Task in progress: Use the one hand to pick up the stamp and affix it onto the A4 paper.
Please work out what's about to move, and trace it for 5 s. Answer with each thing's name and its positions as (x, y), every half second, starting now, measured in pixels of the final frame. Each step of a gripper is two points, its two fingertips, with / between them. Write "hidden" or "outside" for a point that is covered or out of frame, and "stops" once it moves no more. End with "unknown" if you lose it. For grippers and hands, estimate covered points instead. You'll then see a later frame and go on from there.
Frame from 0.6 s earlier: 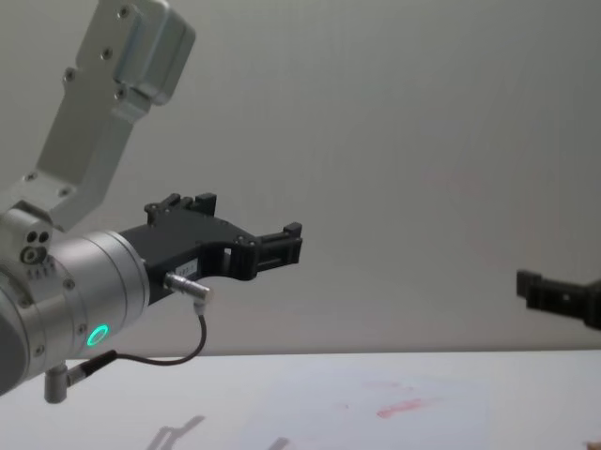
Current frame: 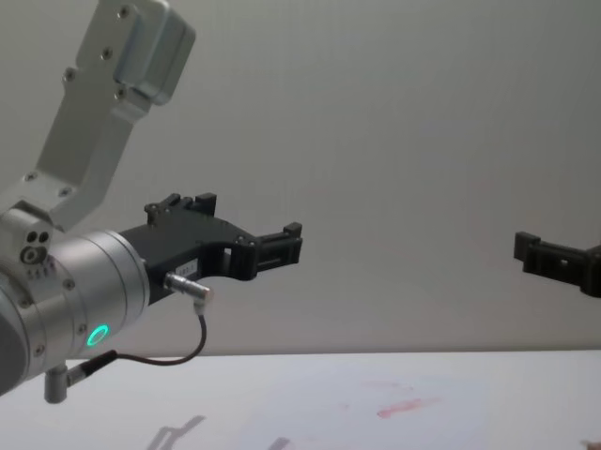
wooden stamp: (595, 447) (595, 447) (595, 447) (595, 447) (595, 447) (595, 447) (595, 447) (595, 447) (585, 441) (523, 406) (408, 369)
right gripper: (522, 247)/(599, 225) outside outside outside outside outside outside outside outside (529, 403)/(552, 390) (415, 363)/(437, 352)

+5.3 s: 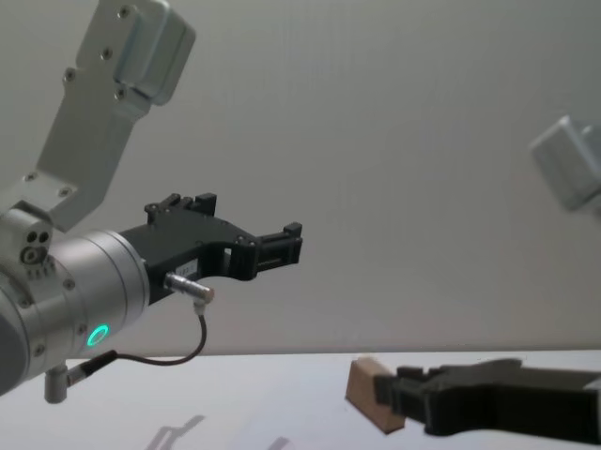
wooden stamp: (376, 395) (359, 438) (357, 447) (355, 442) (394, 318) (518, 308) hidden hidden hidden hidden hidden
right gripper: (380, 390)/(402, 379) (362, 439)/(384, 427) (366, 448)/(387, 448) (361, 448)/(382, 441) (398, 315)/(419, 308) (525, 300)/(548, 295) outside outside outside outside outside

